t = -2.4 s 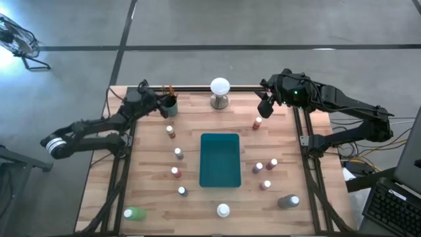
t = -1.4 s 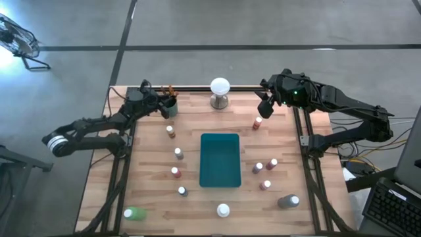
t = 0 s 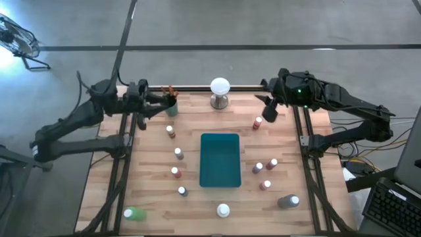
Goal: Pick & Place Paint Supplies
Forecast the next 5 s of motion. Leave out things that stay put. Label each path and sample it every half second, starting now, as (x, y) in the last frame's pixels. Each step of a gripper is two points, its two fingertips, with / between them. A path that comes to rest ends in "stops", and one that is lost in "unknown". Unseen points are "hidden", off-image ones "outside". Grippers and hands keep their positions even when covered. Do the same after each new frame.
robot's left gripper: (168, 99)/(168, 105) (171, 107)/(171, 114) (176, 109)/(177, 116) (179, 113)/(179, 119) (180, 113)/(180, 120) (182, 114)/(183, 120) (182, 116)/(183, 122) stops
robot's right gripper: (255, 96)/(257, 90) (274, 132)/(275, 127) (286, 162)/(288, 157) (294, 188)/(300, 180) (291, 190)/(298, 182) (272, 149)/(277, 142) (274, 145)/(278, 139) (268, 126)/(272, 119) (281, 153)/(284, 147) (299, 187)/(303, 183) (294, 201)/(297, 197)

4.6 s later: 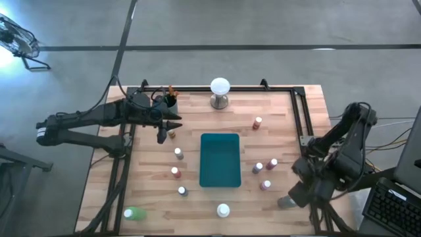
large gray paint bottle: (288, 201) (288, 201) (288, 201) (288, 202) (289, 202) (288, 201) (287, 194) (270, 169) (248, 140) (237, 133) (233, 138)
robot's right gripper: (299, 191)/(303, 187) (293, 202)/(298, 197) (292, 204)/(299, 197) (292, 203)/(297, 197) (291, 205)/(296, 199) (294, 205)/(298, 201) (298, 197)/(302, 193) (273, 166)/(275, 161) (250, 131)/(251, 126) (244, 131)/(245, 126) (238, 135)/(239, 130)

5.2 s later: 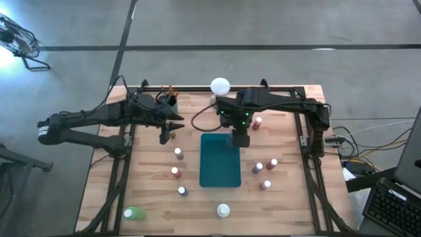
robot's left gripper: (183, 119)/(184, 125) (183, 119)/(184, 125) (183, 119)/(184, 125) (183, 119)/(184, 125) (183, 119)/(184, 125) (183, 119)/(184, 125) (165, 127)/(166, 133) (151, 155)/(152, 160) (138, 190)/(140, 194) (128, 197)/(132, 202) (127, 213)/(134, 219)
robot's right gripper: (237, 136)/(237, 132) (234, 135)/(235, 131) (233, 134)/(233, 130) (233, 135)/(233, 131) (232, 136)/(233, 129) (237, 136)/(238, 128) (248, 124)/(249, 116) (254, 116)/(255, 110) (249, 114)/(249, 110) (245, 114)/(245, 110) (244, 114)/(243, 108)

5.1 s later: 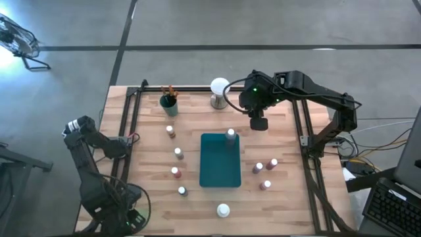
large green paint bottle: (135, 213) (135, 213) (136, 213) (138, 212) (139, 211) (143, 204) (154, 192) (173, 173) (186, 160) (197, 149) (208, 138)
robot's left gripper: (124, 213)/(131, 220) (123, 212)/(130, 218) (127, 212)/(133, 218) (126, 213)/(130, 217) (127, 211)/(131, 216) (131, 202)/(134, 207) (139, 188)/(142, 192) (158, 165)/(160, 171) (176, 143)/(177, 148) (191, 132)/(191, 137) (202, 125)/(201, 130)
robot's right gripper: (244, 114)/(243, 108) (243, 114)/(243, 107) (242, 112)/(242, 108) (242, 110)/(242, 108) (241, 111)/(241, 107) (241, 112)/(241, 106) (241, 112)/(241, 106) (231, 121)/(230, 118) (236, 123)/(235, 117) (245, 115)/(245, 108) (252, 106)/(253, 102)

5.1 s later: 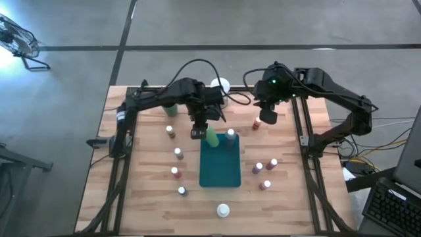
robot's left gripper: (203, 125)/(203, 130) (203, 124)/(202, 129) (204, 127)/(203, 132) (204, 128)/(204, 134) (200, 130)/(200, 135) (202, 129)/(202, 135) (202, 130)/(202, 137) (201, 129)/(201, 138) (202, 125)/(200, 135) (200, 124)/(199, 134) (191, 113)/(193, 124)
robot's right gripper: (254, 105)/(254, 101) (258, 100)/(259, 94) (258, 100)/(259, 92) (258, 103)/(259, 96) (257, 103)/(258, 97) (257, 103)/(258, 97) (257, 104)/(258, 96) (257, 103)/(258, 96) (257, 103)/(258, 97) (257, 104)/(259, 96) (251, 115)/(251, 108)

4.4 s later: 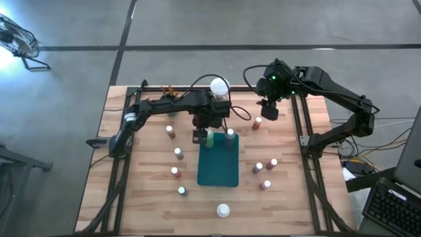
robot's left gripper: (201, 125)/(200, 135) (193, 115)/(194, 126) (183, 113)/(185, 124) (174, 114)/(176, 125) (172, 116)/(174, 126) (174, 115)/(175, 127) (167, 121)/(168, 132) (169, 135)/(170, 145) (170, 138)/(171, 148) stops
robot's right gripper: (257, 104)/(258, 96) (253, 110)/(254, 103) (241, 144)/(240, 138) (234, 175)/(231, 166) (227, 196)/(225, 187) (230, 200)/(230, 191) (228, 201)/(228, 193) (226, 200)/(226, 190) (222, 194)/(222, 186) (222, 192)/(222, 187) (222, 202)/(223, 193)

